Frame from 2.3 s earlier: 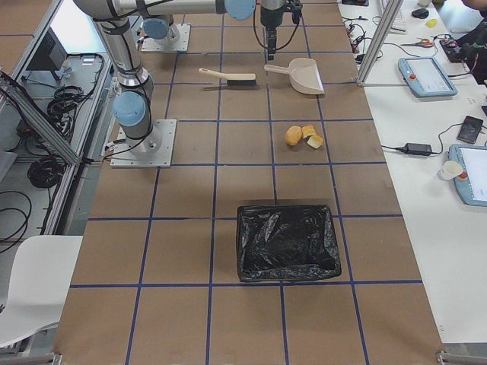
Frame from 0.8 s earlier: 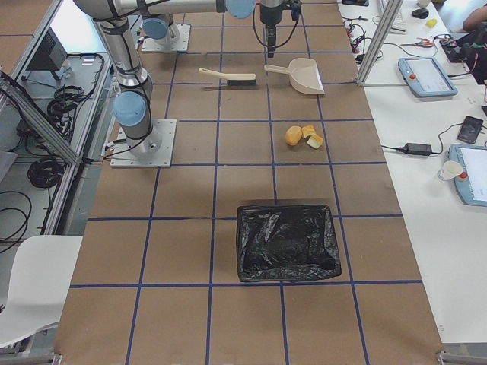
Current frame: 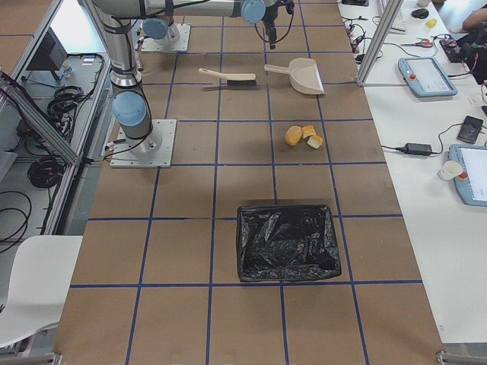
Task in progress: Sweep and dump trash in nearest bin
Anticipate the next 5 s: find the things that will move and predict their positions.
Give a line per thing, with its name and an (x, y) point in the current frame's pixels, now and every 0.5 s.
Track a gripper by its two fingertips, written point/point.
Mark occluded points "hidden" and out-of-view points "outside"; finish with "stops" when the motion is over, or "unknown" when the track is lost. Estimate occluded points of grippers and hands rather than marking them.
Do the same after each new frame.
beige dustpan: (303, 75) (303, 75) (303, 75) (303, 75) (303, 73) (305, 70) (312, 68) (313, 80) (314, 94) (317, 112) (309, 134)
robot's left gripper: outside outside outside outside outside outside outside outside/(239, 4) (229, 20)/(228, 31) (218, 44)/(217, 56) (213, 66)/(211, 78)
robot's right gripper: (269, 36)/(273, 49) (275, 40)/(279, 53) (277, 54)/(281, 66) (274, 63)/(277, 74) (273, 66)/(276, 74) (275, 68)/(276, 72) (283, 62)/(285, 66) (286, 68)/(290, 72) (285, 86)/(290, 91) (288, 114)/(295, 118) (299, 155)/(308, 157)

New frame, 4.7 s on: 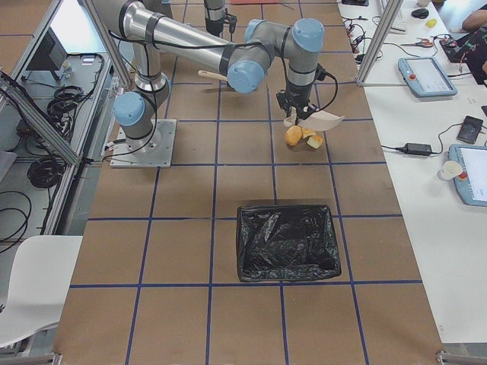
beige dustpan: (317, 119) (304, 142) (293, 163) (297, 167) (302, 170) (303, 169) stops
beige brush with black bristles: (233, 78) (233, 78) (234, 79) (234, 79) (234, 79) (239, 77) (243, 75) (251, 75) (280, 87) (297, 98) (300, 107)
robot's left gripper: (217, 52)/(215, 64) (211, 70)/(209, 82) (211, 71)/(208, 83) (211, 73)/(208, 83) (210, 76)/(208, 83) (210, 78)/(209, 81) (212, 76)/(211, 79) (228, 71)/(228, 75) (259, 84)/(259, 87) (273, 96)/(273, 99) (275, 107)/(276, 110)
robot's right gripper: (292, 125)/(300, 129) (300, 165)/(309, 166) (299, 183)/(308, 182) (302, 187)/(311, 187) (306, 189)/(314, 189) (311, 186)/(319, 185) (311, 188)/(319, 187) (311, 189)/(319, 188) stops

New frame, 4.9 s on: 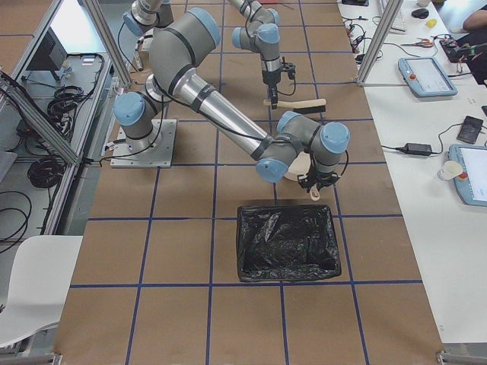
beige dustpan: (306, 169) (306, 169) (306, 168) (307, 167) (307, 166) (307, 165) (307, 163) (306, 162) (306, 160) (305, 159) (304, 157)
beige brush with black bristles: (301, 106) (295, 117) (294, 123) (293, 128) (292, 133) (291, 138) (290, 140) (290, 138) (291, 136) (291, 125) (290, 104)
robot's left gripper: (275, 105)/(276, 108) (269, 117)/(270, 121) (266, 120)/(267, 124) (267, 125)/(267, 128) (266, 129)/(267, 133) (263, 134)/(263, 137) (261, 136)/(262, 140) (260, 138)/(260, 141) (261, 134)/(261, 138) (266, 126)/(266, 130) (275, 109)/(276, 112)
robot's right gripper: (309, 191)/(317, 190) (308, 190)/(316, 190) (309, 189)/(317, 189) (309, 189)/(317, 188) (309, 188)/(317, 188) (309, 187)/(317, 186) (308, 185)/(316, 185) (307, 180)/(315, 179) (307, 178)/(315, 177) stops

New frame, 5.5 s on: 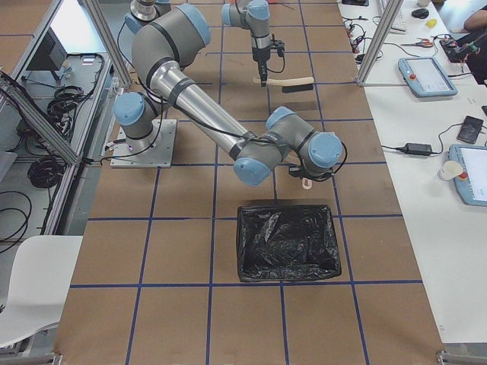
beige dustpan: (302, 155) (302, 176) (301, 197) (294, 238) (291, 251) (292, 251) (292, 241) (293, 221) (297, 192) (303, 157) (309, 138)
beige brush with black bristles: (290, 84) (272, 78) (254, 73) (250, 73) (249, 74) (249, 75) (248, 76) stops
golden bread chunk: hidden hidden (311, 192) (305, 239) hidden hidden hidden (301, 225) stops
pale yellow bread chunk: hidden hidden (321, 204) (313, 238) hidden hidden hidden (310, 235) stops
robot's left gripper: (266, 85)/(267, 88) (238, 72)/(238, 75) (227, 68)/(227, 71) (226, 70)/(226, 73) (226, 70)/(226, 74) (226, 70)/(226, 73) (225, 70)/(224, 74) (224, 70)/(224, 74) (224, 67)/(224, 76) (225, 66)/(224, 75) (237, 55)/(238, 65)
robot's right gripper: (303, 175)/(311, 176) (297, 196)/(307, 198) (281, 231)/(291, 235) (265, 268)/(276, 272) (266, 283)/(277, 287) (280, 272)/(292, 276) (281, 262)/(294, 265) (273, 233)/(286, 237) (262, 191)/(273, 195) (269, 152)/(278, 157) (281, 120)/(288, 124)

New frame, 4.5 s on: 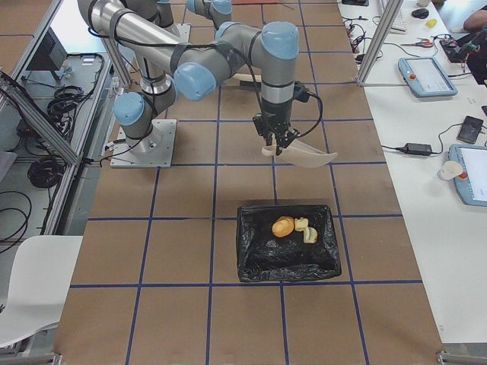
beige dustpan: (304, 155) (309, 137) (315, 118) (318, 103) (313, 97) (308, 91) (304, 85) (299, 80) (296, 76) stops
robot's left gripper: (225, 66)/(225, 75) (237, 54)/(238, 64) (248, 37)/(249, 47) (258, 16)/(258, 26) outside/(262, 9) outside outside stops
robot's right gripper: (270, 150)/(279, 155) (281, 118)/(288, 123) (289, 100)/(294, 105) (291, 94)/(295, 99) (287, 87)/(289, 92) (276, 80)/(278, 84) (274, 74)/(275, 78) (271, 67)/(272, 71) (268, 66)/(269, 70) (268, 64)/(270, 73) (273, 55)/(275, 67)

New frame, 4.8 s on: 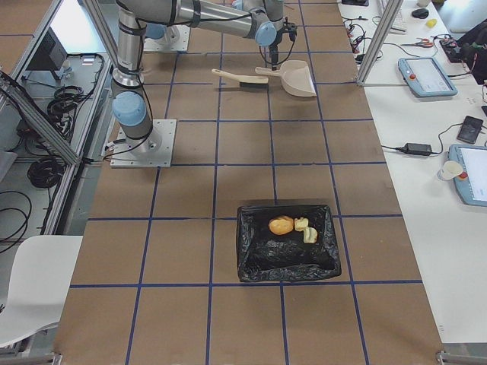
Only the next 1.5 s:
robot's right gripper: (272, 58)/(273, 70) (270, 50)/(272, 62) (264, 47)/(264, 61) (264, 47)/(263, 61)

